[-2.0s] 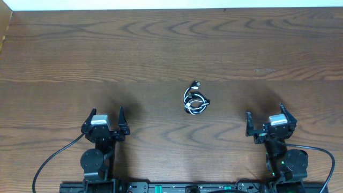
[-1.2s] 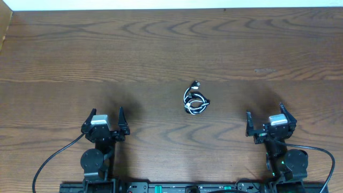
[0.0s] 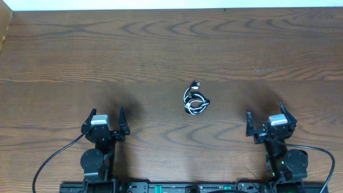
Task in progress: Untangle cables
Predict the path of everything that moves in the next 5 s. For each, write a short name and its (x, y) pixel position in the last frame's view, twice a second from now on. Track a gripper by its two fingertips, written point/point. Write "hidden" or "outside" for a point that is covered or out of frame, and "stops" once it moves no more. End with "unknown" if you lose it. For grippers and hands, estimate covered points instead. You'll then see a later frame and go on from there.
white cable: (195, 100) (195, 100) (195, 100) (195, 100) (195, 100) (195, 100) (195, 100) (195, 101) (195, 101) (196, 102) (200, 105)
robot's left gripper: (97, 109)/(121, 108) (97, 109)/(121, 108) (97, 109)/(122, 108) (100, 112)/(124, 110) (113, 98)/(135, 97) (133, 102)/(155, 105) (141, 75)/(163, 77) (163, 84)/(182, 88) (179, 93)/(191, 96) (187, 100)/(193, 102) (191, 105)/(192, 105)
robot's right gripper: (247, 111)/(278, 105) (247, 111)/(278, 105) (248, 111)/(278, 105) (250, 111)/(280, 108) (248, 102)/(277, 100) (237, 98)/(264, 95) (231, 94)/(255, 91) (231, 93)/(255, 92) (231, 95)/(255, 94) (230, 96)/(254, 95) (229, 98)/(252, 101)

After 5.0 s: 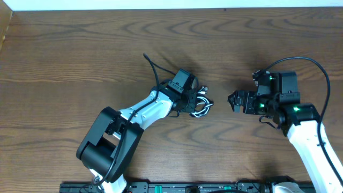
white cable: (200, 105) (202, 112) (202, 114) (203, 114) (202, 115) (199, 118) (201, 115) (206, 109) (205, 106) (203, 107) (206, 110)
black cable: (201, 104) (202, 112) (203, 113) (203, 113) (202, 114) (199, 116) (201, 113) (206, 106) (205, 102) (204, 102) (206, 105)
robot's left gripper: (191, 105)/(192, 105) (193, 114)/(194, 114) (194, 115)/(195, 115) (194, 115)/(195, 115) (194, 116)/(195, 116) (189, 122)/(190, 122) (189, 118)/(189, 118) (198, 105)/(199, 106) (198, 106)/(199, 106) (194, 106)/(195, 106) (195, 106)/(196, 106)
robot's right gripper: (229, 98)/(252, 101) (219, 100)/(235, 108) (210, 111)/(220, 117) (212, 108)/(215, 110) (212, 112)/(212, 112) (211, 105)/(211, 105) (215, 96)/(220, 98) (218, 102)/(223, 105) (219, 103)/(219, 103) (198, 100)/(198, 100) (223, 105)/(231, 106)

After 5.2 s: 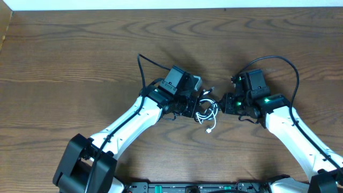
white cable: (207, 110) (209, 117) (206, 116) (203, 114) (204, 117) (203, 119) (192, 119) (191, 118) (193, 119) (196, 118) (199, 117)
black cable: (207, 107) (210, 113) (208, 113) (205, 113) (206, 116) (205, 118) (196, 116) (195, 115) (197, 115) (200, 114) (201, 112)
robot's left gripper: (198, 109)/(199, 109) (201, 112)/(202, 113) (201, 111)/(202, 112) (199, 107)/(200, 107) (199, 108)/(200, 108) (205, 110)/(206, 111) (186, 108)/(199, 113) (173, 111)/(186, 115) (181, 114)/(182, 114) (193, 112)/(193, 112) (197, 109)/(197, 109)
robot's right gripper: (219, 103)/(227, 105) (217, 104)/(224, 106) (216, 107)/(220, 107) (212, 110)/(216, 111) (213, 110)/(218, 111) (214, 112)/(224, 109) (214, 114)/(223, 110) (214, 114)/(223, 111) (213, 114)/(223, 111) (215, 115)/(222, 114) (209, 119)/(219, 118)

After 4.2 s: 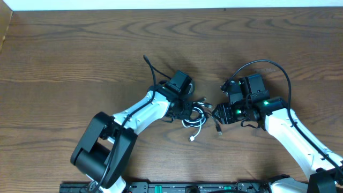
white cable: (195, 119) (197, 117) (200, 116) (202, 115) (207, 121) (206, 122) (205, 123) (201, 122) (197, 118) (204, 121) (204, 121)
black cable: (199, 115) (201, 113) (202, 111) (203, 110) (208, 115) (208, 116) (207, 116) (205, 116) (204, 115) (207, 116) (207, 117)
robot's left gripper: (187, 114)/(188, 114) (195, 111)/(195, 111) (196, 109)/(197, 109) (197, 111)/(198, 111) (201, 117)/(202, 117) (201, 118)/(202, 118) (203, 121)/(204, 121) (195, 120)/(195, 120) (189, 116)/(190, 116) (196, 118)/(197, 118) (196, 118)/(197, 118)
robot's right gripper: (213, 114)/(223, 111) (212, 122)/(221, 119) (210, 118)/(218, 120) (211, 114)/(216, 118) (216, 119)/(218, 121) (217, 121)/(218, 122) (218, 124)/(218, 124) (217, 127)/(217, 127) (232, 127)/(235, 128) (217, 120)/(223, 123) (217, 121)/(222, 125)

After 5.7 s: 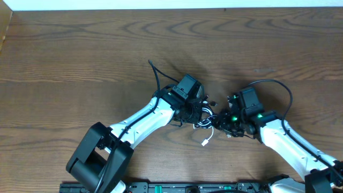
white cable: (205, 120) (204, 120) (205, 120) (209, 121) (208, 118) (206, 119) (206, 117) (208, 115) (209, 112) (219, 111) (224, 111)
black cable: (207, 116) (207, 115) (207, 115) (210, 115) (211, 114) (209, 116) (209, 114) (210, 111) (211, 108) (218, 109) (225, 112)
robot's left gripper: (197, 117)/(198, 117) (197, 117)/(198, 117) (197, 117)/(198, 117) (198, 118)/(199, 119) (198, 118)/(199, 118) (188, 111)/(201, 114) (195, 113)/(201, 115) (198, 113)/(199, 113) (206, 106)/(207, 107) (217, 107)/(218, 107) (189, 98)/(189, 98)
robot's right gripper: (212, 124)/(217, 126) (218, 118)/(222, 120) (216, 121)/(216, 121) (230, 123)/(230, 123) (233, 102)/(236, 102) (232, 104)/(236, 105) (232, 105)/(236, 105) (228, 106)/(233, 106) (215, 111)/(225, 109) (224, 108)/(224, 108) (235, 112)/(235, 112)

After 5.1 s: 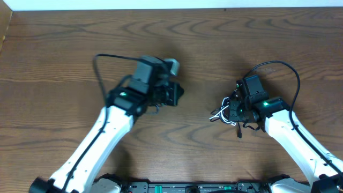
white cable: (225, 112) (214, 108) (210, 107) (207, 109) (214, 112) (219, 109) (201, 111) (201, 114) (202, 117) (207, 118) (211, 120)
black cable: (226, 113) (214, 109) (209, 111) (206, 113) (212, 111) (216, 108) (198, 115) (199, 117) (200, 117) (204, 118) (207, 118)
robot's left gripper: (181, 89)/(184, 90) (189, 105)/(203, 111) (191, 104)/(204, 115) (199, 103)/(200, 104) (193, 99)/(194, 100) (179, 83)/(181, 84) (170, 96)/(185, 100) (170, 104)/(186, 110) (181, 106)/(197, 113) (189, 113)/(190, 113) (179, 105)/(179, 106)
robot's right gripper: (234, 112)/(234, 112) (216, 107)/(216, 107) (206, 109)/(206, 109) (203, 112)/(203, 112) (225, 116)/(225, 116) (229, 112)/(229, 112) (211, 113)/(211, 113) (211, 114)/(211, 114) (211, 115)/(211, 115) (213, 118)/(213, 118) (239, 124)/(239, 124)

